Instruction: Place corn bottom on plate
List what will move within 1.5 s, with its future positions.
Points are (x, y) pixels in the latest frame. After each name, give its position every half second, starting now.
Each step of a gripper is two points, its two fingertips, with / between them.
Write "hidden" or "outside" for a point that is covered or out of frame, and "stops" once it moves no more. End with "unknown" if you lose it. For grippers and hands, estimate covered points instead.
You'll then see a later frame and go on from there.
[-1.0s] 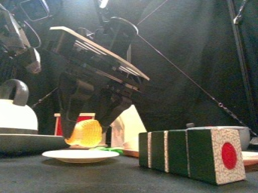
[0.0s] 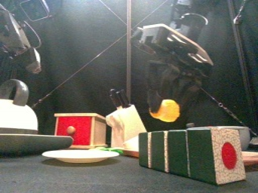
yellow corn piece: (166, 111) (182, 126) hidden hidden
right gripper: (153, 113)/(178, 110) (169, 128)/(192, 125) (172, 138)/(202, 136) (167, 136)/(202, 135)

